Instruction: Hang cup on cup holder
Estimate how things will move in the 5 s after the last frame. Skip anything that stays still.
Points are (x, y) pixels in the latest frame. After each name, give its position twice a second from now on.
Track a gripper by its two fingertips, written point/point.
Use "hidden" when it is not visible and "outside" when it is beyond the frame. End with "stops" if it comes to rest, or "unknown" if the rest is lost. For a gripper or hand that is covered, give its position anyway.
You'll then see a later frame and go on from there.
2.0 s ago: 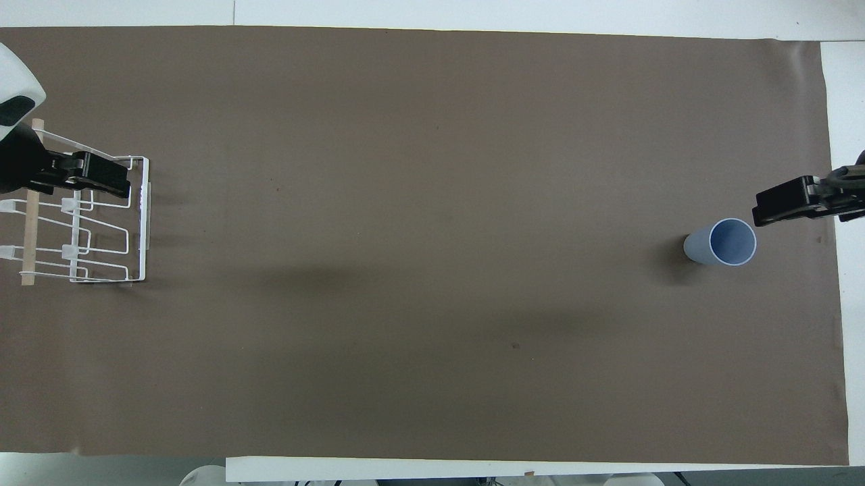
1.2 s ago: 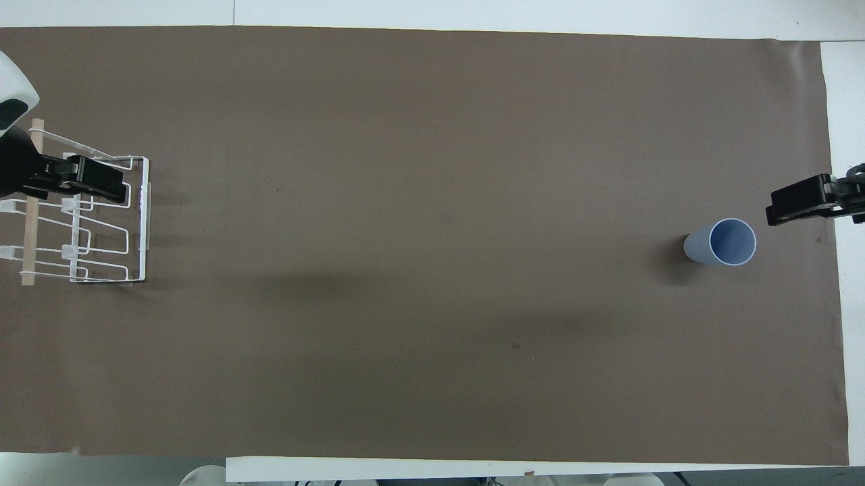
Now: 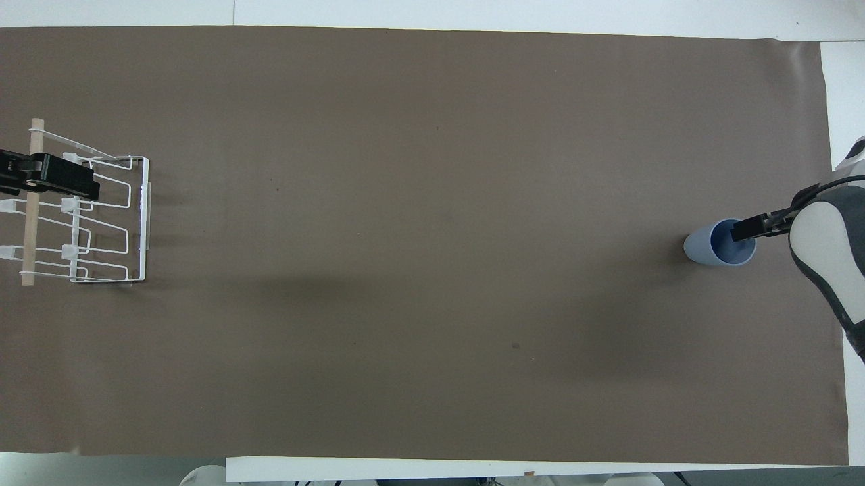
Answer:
blue plastic cup: (720, 243) (720, 243) (702, 237) (629, 220) (505, 204) (431, 207) (376, 216) (333, 224) (326, 228) (322, 230) (313, 234)
robot's left gripper: (86, 188)/(12, 184) (69, 180)/outside (84, 180)/(9, 176) (86, 183)/(11, 179) (92, 190)/(18, 191) (133, 167)/(70, 206) (133, 167)/(70, 206) (138, 164)/(79, 207) (165, 159)/(105, 201) (209, 169)/(160, 226) (258, 200)/(233, 269)
robot's right gripper: (785, 227)/(734, 236) (748, 241)/(724, 245) (733, 244)/(731, 245) (639, 222)/(637, 222) (518, 219)/(517, 218) (408, 212)/(406, 211) (360, 232)/(358, 231) (345, 237)/(343, 236) (336, 243)/(334, 242) (336, 243)/(334, 241) (324, 253)/(322, 251)

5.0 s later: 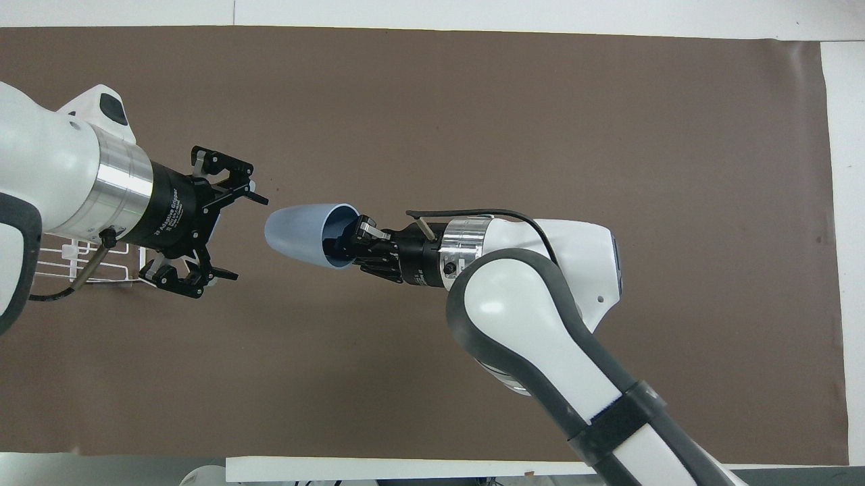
blue plastic cup: (314, 234) (307, 240) (308, 240) (313, 237) (315, 227) (266, 213) (154, 196) (46, 154) (54, 142) (42, 143) (54, 142)
robot's left gripper: (256, 200)/(229, 269) (281, 197)/(263, 265) (310, 200)/(295, 264) (318, 206)/(304, 260) (319, 201)/(304, 255) (256, 179)/(238, 229) (152, 175)/(117, 218) (65, 136)/(36, 180) (59, 124)/(41, 169) (44, 122)/(28, 168) (52, 120)/(35, 164)
robot's right gripper: (326, 251)/(324, 249) (319, 257)/(318, 255) (320, 256)/(318, 255) (323, 252)/(322, 250) (346, 242)/(322, 217) (450, 196)/(425, 158) (616, 200)/(571, 187) (787, 206)/(715, 207) outside/(800, 208) outside/(789, 206) outside/(784, 215)

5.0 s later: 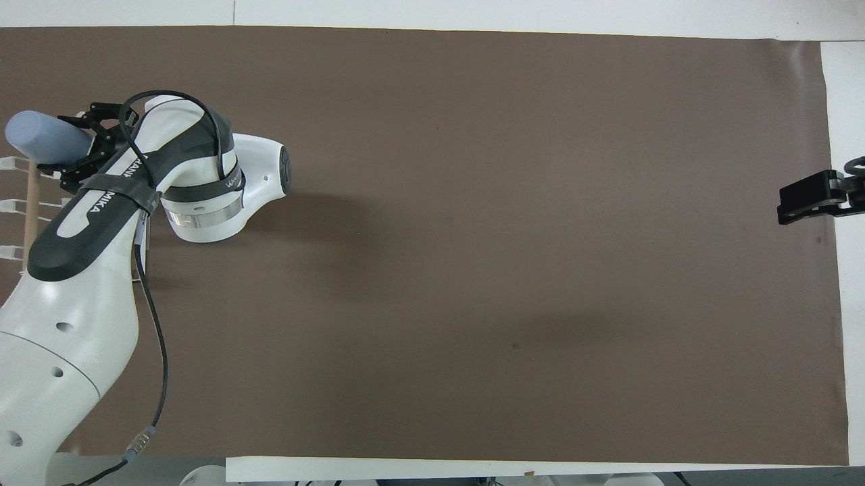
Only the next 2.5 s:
blue plastic cup: (50, 140) (92, 159) hidden (97, 162) stops
robot's left gripper: (53, 120)/(36, 164) (49, 121)/(32, 174) (13, 115)/outside (35, 147)/outside (80, 196)/(5, 216) (83, 191)/(7, 195)

